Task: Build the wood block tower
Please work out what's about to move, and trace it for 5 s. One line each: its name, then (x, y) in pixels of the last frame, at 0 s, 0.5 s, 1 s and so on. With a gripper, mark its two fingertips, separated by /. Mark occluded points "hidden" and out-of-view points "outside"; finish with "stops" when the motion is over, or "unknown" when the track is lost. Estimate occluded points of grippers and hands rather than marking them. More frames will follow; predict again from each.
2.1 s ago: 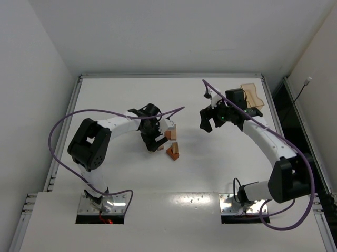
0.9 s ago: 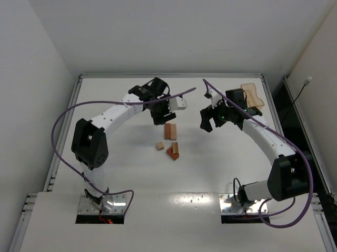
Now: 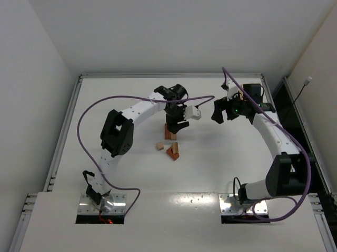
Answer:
robot's left gripper: (176, 125)/(177, 133) (174, 124)/(174, 132) (172, 125)/(173, 133) (172, 125)/(173, 133) (172, 127)/(173, 134) (172, 127)/(173, 134) (173, 127)/(174, 136) (172, 127)/(174, 137) (173, 110)/(175, 122) (127, 109)/(135, 120) (94, 121)/(101, 119)
robot's right gripper: (212, 117)/(224, 111) (212, 118)/(223, 111) (211, 118)/(223, 112) (211, 118)/(223, 112) (211, 118)/(222, 112) (211, 118)/(222, 112) (211, 118)/(222, 112) (211, 118)/(222, 113) (211, 118)/(222, 113) (198, 125)/(208, 117) (168, 160)/(171, 150)

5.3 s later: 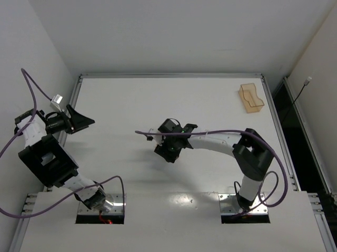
reddish-brown arch block: (173, 153) (173, 153) (173, 153) (173, 153) (171, 158) (170, 160) hidden hidden (164, 160) (154, 166) (155, 148)
robot's left gripper: (89, 124)/(94, 120) (87, 123)/(92, 119) (86, 122)/(91, 118) (86, 123)/(91, 118) (86, 122)/(90, 117) (86, 122)/(90, 118) (86, 122)/(90, 117) (86, 122)/(90, 117) (83, 121)/(90, 120) (80, 117)/(90, 120) (112, 110)/(122, 127)
robot's right gripper: (167, 161)/(170, 154) (166, 157)/(170, 152) (167, 159)/(170, 154) (169, 158)/(172, 153) (166, 165)/(167, 163) (166, 167)/(170, 158) (168, 166)/(172, 158) (170, 167)/(172, 164) (169, 166)/(170, 163) (159, 173)/(159, 173) (161, 154)/(160, 155)

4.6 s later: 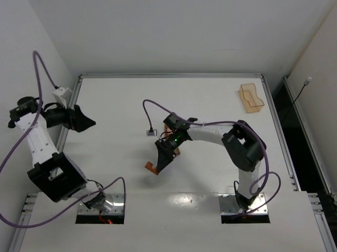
reddish-brown arch block: (152, 168) (156, 143) (161, 130) (164, 120) (161, 126) (161, 135) (161, 136) (159, 140) (158, 143) (160, 142) (163, 139)
robot's left gripper: (85, 115)/(96, 121) (113, 104)/(124, 122) (137, 101)/(146, 121) (144, 123)/(147, 138) (154, 133)/(158, 149) (155, 135)/(159, 146) (150, 132)/(155, 143) (154, 133)/(158, 142) (156, 136)/(158, 140) (157, 136)/(159, 140) (158, 136)/(161, 141)
robot's right gripper: (158, 171)/(158, 171) (162, 149)/(162, 149) (169, 127)/(168, 128) (170, 124)/(169, 125) (168, 132)/(167, 132) (168, 141)/(167, 141) (168, 142)/(167, 142) (166, 147)/(165, 147) (165, 149)/(164, 149) (168, 145)/(164, 145) (187, 115)/(186, 117)

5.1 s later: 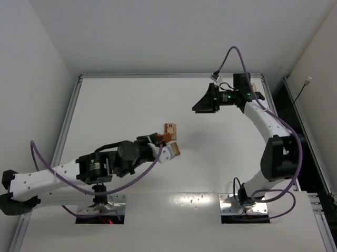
reddish-brown arch block: (164, 138) hidden (162, 115) (136, 126) (139, 130) stops
robot's left gripper: (159, 136)/(162, 141) (169, 125)/(172, 128) (158, 127)/(162, 128) (133, 131)/(137, 131) (139, 136)/(143, 136) (141, 137)/(145, 137) (139, 138)/(148, 138) (139, 132)/(146, 133) (132, 135)/(141, 136) (134, 134)/(146, 135) (138, 131)/(148, 132)
robot's right gripper: (192, 110)/(194, 112) (195, 115)/(202, 114) (202, 113)/(211, 111) (202, 114)/(211, 113) (202, 115)/(211, 114) stops

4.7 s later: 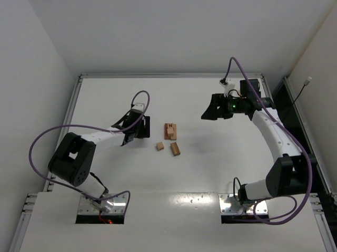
reddish-brown arch block: (141, 132) (141, 132) (146, 131) (155, 129) (164, 128) (168, 127) stops
robot's left gripper: (137, 132)/(148, 132) (141, 131)/(143, 132) (145, 123)/(148, 123) (165, 126)/(169, 126) (166, 130)/(170, 130) (168, 126)/(172, 126) stops

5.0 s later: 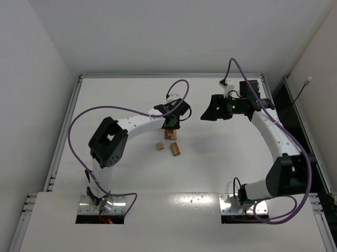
robot's left gripper: (170, 127)/(174, 127) (167, 129)/(177, 129) (171, 118)/(188, 121) (121, 97)/(139, 96) (108, 104)/(127, 101) (109, 106)/(127, 103) (111, 107)/(129, 104) (110, 108)/(128, 105) (111, 112)/(128, 108) (139, 125)/(141, 124) (157, 126)/(159, 126)
robot's right gripper: (202, 118)/(210, 117) (202, 118)/(210, 117) (202, 123)/(212, 121) (197, 122)/(198, 122) (185, 126)/(185, 126) (178, 126)/(180, 125) (176, 125)/(180, 123) (174, 126)/(178, 125) (180, 127)/(182, 126) (183, 123)/(185, 123) (186, 122)/(192, 120)

